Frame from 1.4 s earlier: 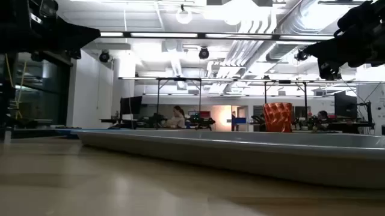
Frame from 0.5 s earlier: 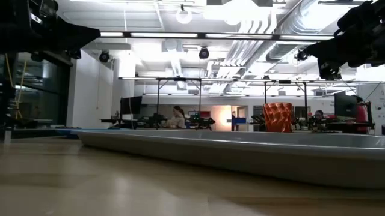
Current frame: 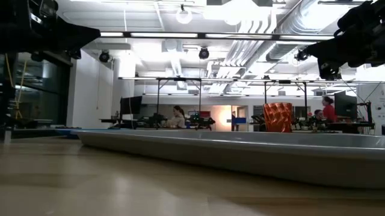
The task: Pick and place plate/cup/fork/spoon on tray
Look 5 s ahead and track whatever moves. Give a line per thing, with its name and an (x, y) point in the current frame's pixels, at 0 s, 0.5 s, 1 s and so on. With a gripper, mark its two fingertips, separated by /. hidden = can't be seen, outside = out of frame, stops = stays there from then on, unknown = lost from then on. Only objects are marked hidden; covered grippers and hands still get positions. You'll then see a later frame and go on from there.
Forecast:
robot's left gripper: (100, 34)/(100, 34) (100, 34)/(100, 34) (100, 34)/(100, 34) (100, 34)/(100, 34) (100, 34)/(100, 34) (100, 34)/(100, 34) (100, 34)/(100, 34) (100, 34)/(100, 34) (100, 34)/(100, 34) (100, 34)/(100, 34) (108, 21)/(107, 19)

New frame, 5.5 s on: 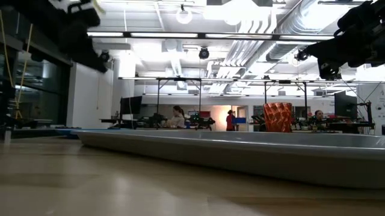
blue plate: (99, 133) (99, 133) (99, 133) (96, 131) (110, 125) (148, 114) (186, 103) (191, 128) (189, 132) (189, 137) (189, 137)
robot's left gripper: (104, 74)/(105, 73) (94, 115)/(95, 119) (89, 127)/(89, 134) (90, 130)/(90, 138) (93, 120)/(93, 120) (125, 70)/(125, 70) (152, 60)/(152, 60) (144, 123)/(144, 123) (147, 122)/(143, 128) (149, 98)/(136, 110) (144, 15)/(139, 13)

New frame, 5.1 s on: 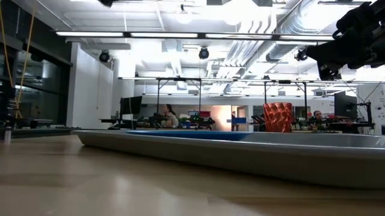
robot's right gripper: (307, 54)/(307, 54) (303, 12)/(303, 12) (271, 6)/(271, 6) (340, 91)/(341, 92) outside outside outside outside outside outside outside

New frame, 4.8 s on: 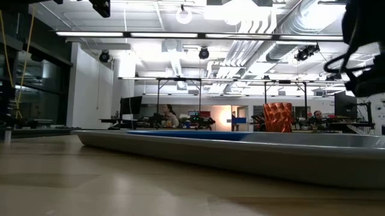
blue metallic fork: (374, 138) (337, 82) (211, 41) (186, 55) (174, 62) (169, 64) (152, 56) (131, 46) (122, 42) (130, 46) (140, 50)
robot's left gripper: outside outside (144, 2)/outside (162, 21)/(164, 15) (162, 30)/(167, 25) (165, 35)/(166, 33) (159, 33)/(159, 33) outside outside (146, 9)/(146, 9) (146, 9)/(146, 9)
robot's right gripper: outside (320, 79)/(320, 79) (209, 24)/(210, 24) (184, 62)/(184, 62) (173, 69)/(173, 69) (168, 69)/(168, 69) (167, 68)/(175, 68) (142, 32)/(152, 46) (129, 3)/(137, 22) (131, 13)/(136, 22) (133, 19)/(134, 20)

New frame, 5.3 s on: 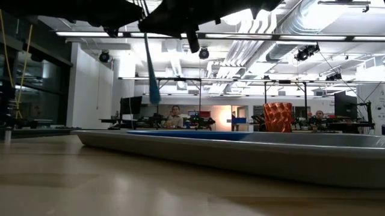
blue metallic fork: (149, 53) (214, 60) (280, 67) (274, 88) (268, 108) (264, 125) (265, 127) (261, 130) (262, 136) (261, 140) (260, 140)
robot's left gripper: (144, 15)/(142, 12) (129, 8)/(126, 1) outside stops
robot's right gripper: (140, 28)/(140, 28) (189, 20)/(189, 20) (272, 46)/(272, 46) (268, 81)/(268, 81) (268, 104)/(268, 105) (266, 108)/(272, 118) (264, 114)/(272, 126) (260, 128)/(269, 139) (268, 136)/(279, 146) (275, 130)/(286, 138) (266, 113)/(277, 119)

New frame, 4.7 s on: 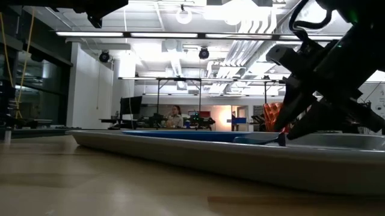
blue metallic fork: (260, 140) (260, 140) (260, 140) (285, 143) (295, 143) stops
robot's left gripper: (127, 1)/outside (127, 1)/outside (127, 1)/outside (127, 2)/outside (127, 2)/outside outside outside outside (117, 5)/outside (1, 74)/outside outside
robot's right gripper: (275, 130)/(287, 137) (268, 116)/(273, 119) (279, 130)/(279, 130) (287, 134)/(287, 134) (308, 144)/(308, 144) (266, 107)/(266, 107) (214, 84)/(215, 86) (181, 54)/(190, 64) (173, 14)/(177, 29) (173, 18)/(177, 33) (173, 22)/(177, 36)

